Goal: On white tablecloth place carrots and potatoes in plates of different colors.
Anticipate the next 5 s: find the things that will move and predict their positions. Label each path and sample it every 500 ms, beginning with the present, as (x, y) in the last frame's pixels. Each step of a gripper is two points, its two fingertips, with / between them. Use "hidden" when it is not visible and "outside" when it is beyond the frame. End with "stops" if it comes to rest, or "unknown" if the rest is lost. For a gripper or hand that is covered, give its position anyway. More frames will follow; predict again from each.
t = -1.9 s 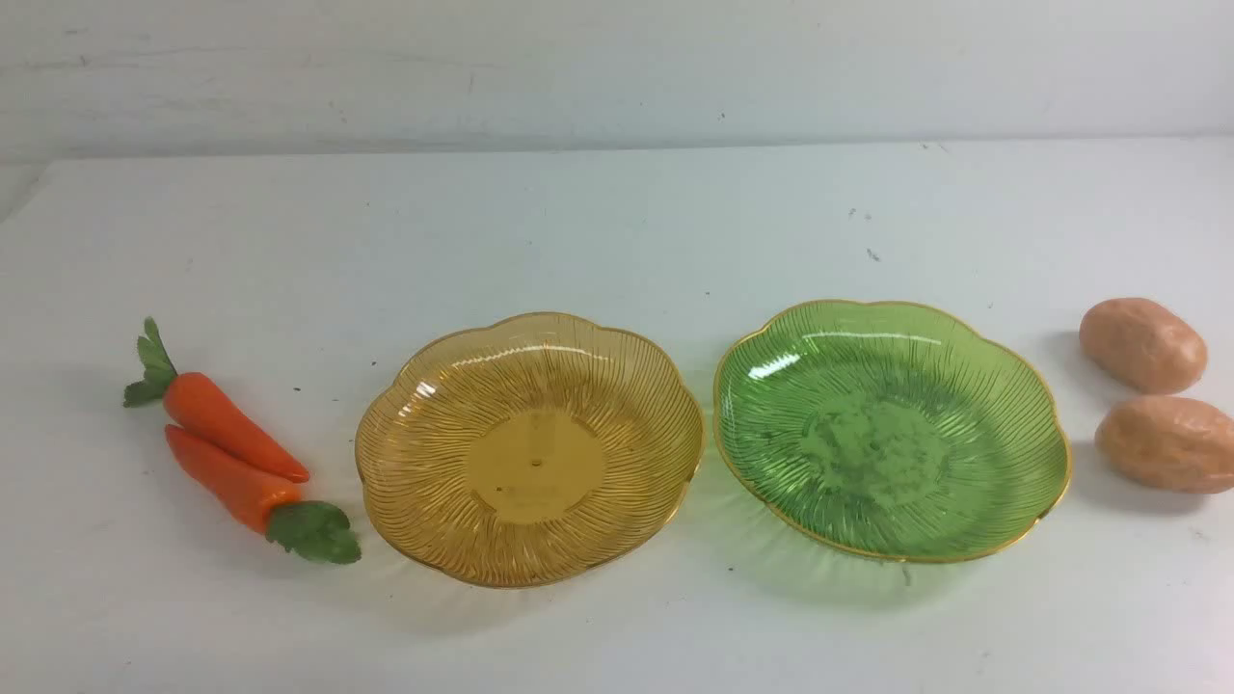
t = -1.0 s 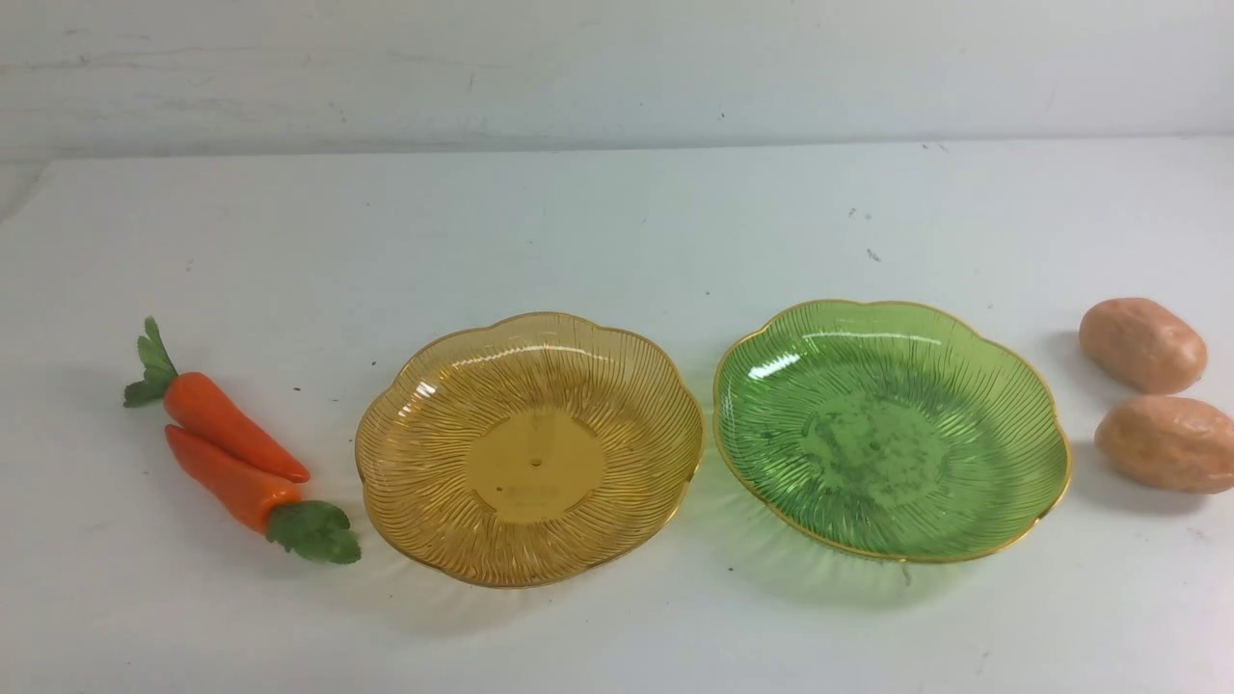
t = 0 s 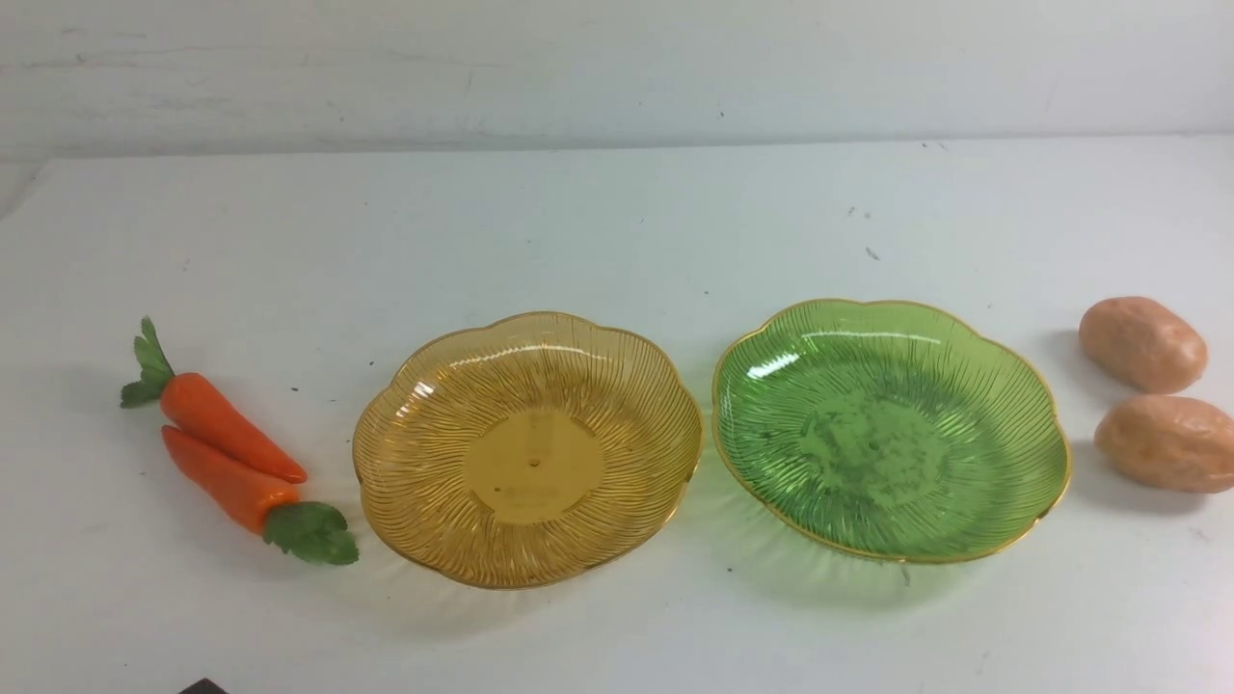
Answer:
orange carrot with green leaves: (253, 495) (253, 495) (253, 495) (244, 501) (203, 530) (368, 426) (510, 370) (525, 428) (505, 443) stops
robot's left gripper: outside (193, 681)/(193, 681) (191, 557)/(250, 542) (185, 528)/(268, 481) (188, 577)/(234, 560) (325, 496)/(327, 496) (506, 437)/(508, 436) (497, 467)/(540, 464) (318, 333)/(330, 333) (129, 409)/(131, 409) (199, 425)/(251, 405)

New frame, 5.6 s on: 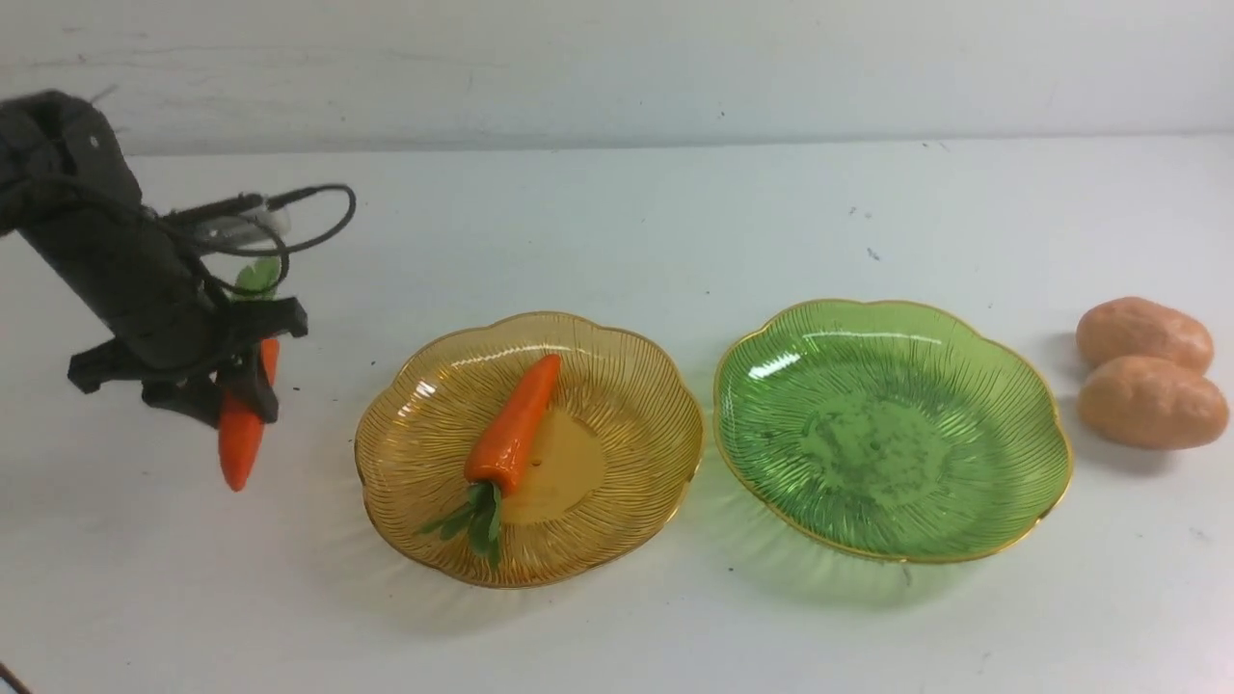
orange carrot with green leaves: (247, 382) (480, 378) (484, 401) stops
brown potato: (1153, 401) (1155, 401) (1159, 399) (1159, 399) (1159, 399) (1155, 389) (1127, 344) (1085, 345) (1032, 377) (979, 409) (955, 426)
robot's left gripper: (238, 443)/(265, 435) (458, 379)/(493, 377) (434, 332)/(451, 335) (439, 331)/(439, 331) (447, 331)/(447, 331) stops
robot's right gripper: outside outside outside outside (1126, 359)/(1192, 438) (1147, 389)/(1218, 452) (1082, 301)/(1181, 334) (896, 396)/(1002, 383) (1186, 265)/(1188, 265) (1158, 302)/(1220, 338) (1135, 268)/(1178, 353)

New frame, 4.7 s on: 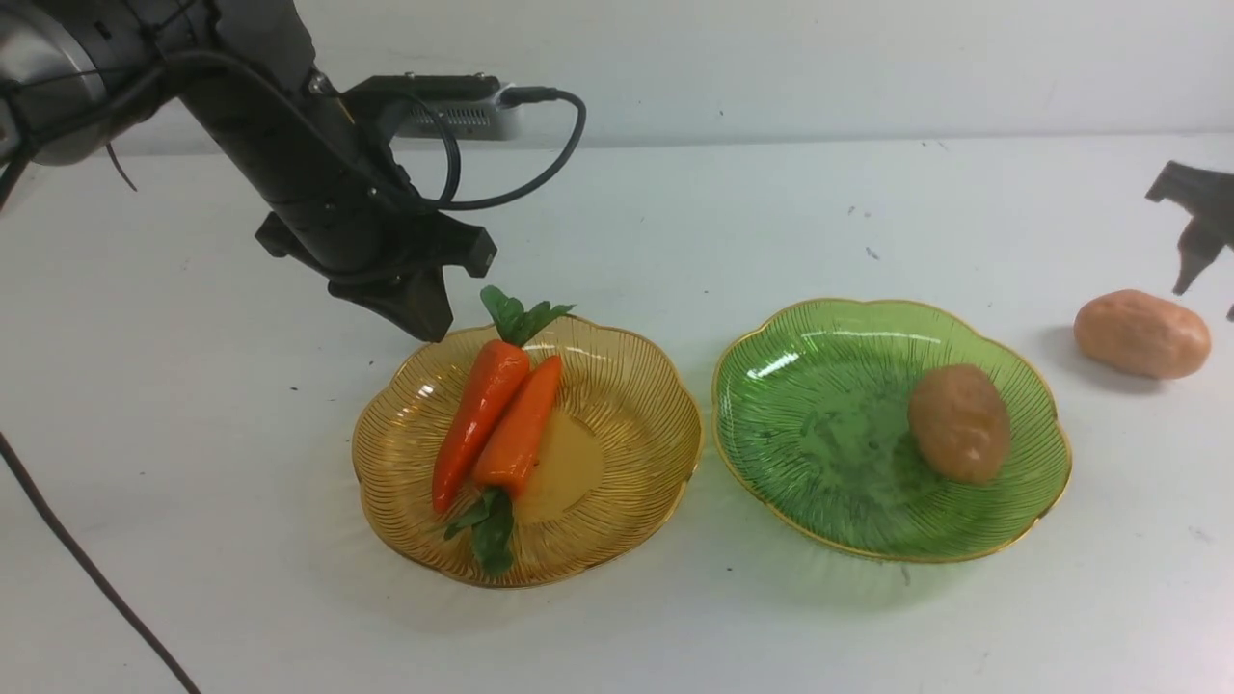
brown potato: (1141, 334) (1141, 334) (1134, 326) (1025, 300) (911, 310) (803, 367) (787, 374) stops
robot's left gripper: (449, 328)/(449, 328) (449, 327)/(450, 327) (449, 327)/(450, 327) (451, 327)/(451, 327) (449, 329)/(450, 329) (449, 329)/(450, 329) (449, 329)/(450, 329) (449, 329)/(450, 329) (448, 329)/(450, 329) (394, 260)/(396, 261) (292, 137)/(294, 137)
robot's right gripper: (1123, 297)/(1190, 369) (1153, 277)/(1185, 363) (1141, 303)/(1173, 365) (1009, 206)/(1078, 243) (834, 343)/(911, 340) (980, 298)/(1008, 293) outside outside outside outside outside

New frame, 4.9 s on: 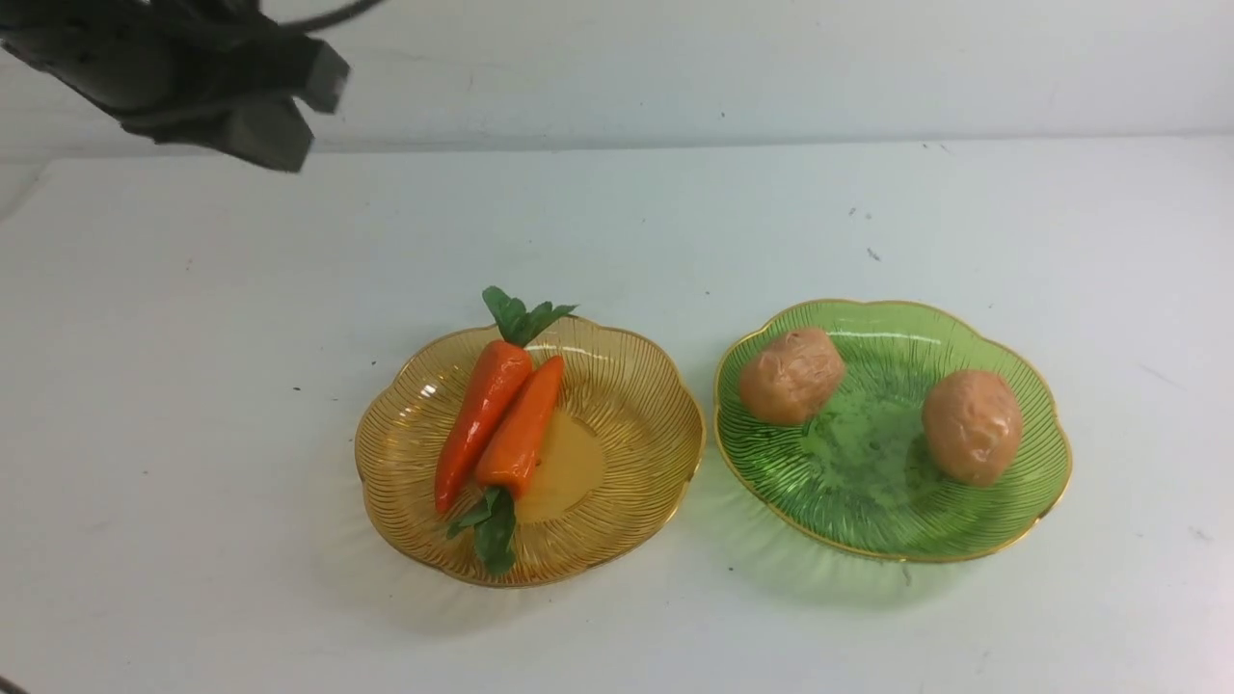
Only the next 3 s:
robot's left gripper: (329, 183)/(332, 183) (55, 456)/(59, 457) outside (86, 677)/(89, 678) outside stops

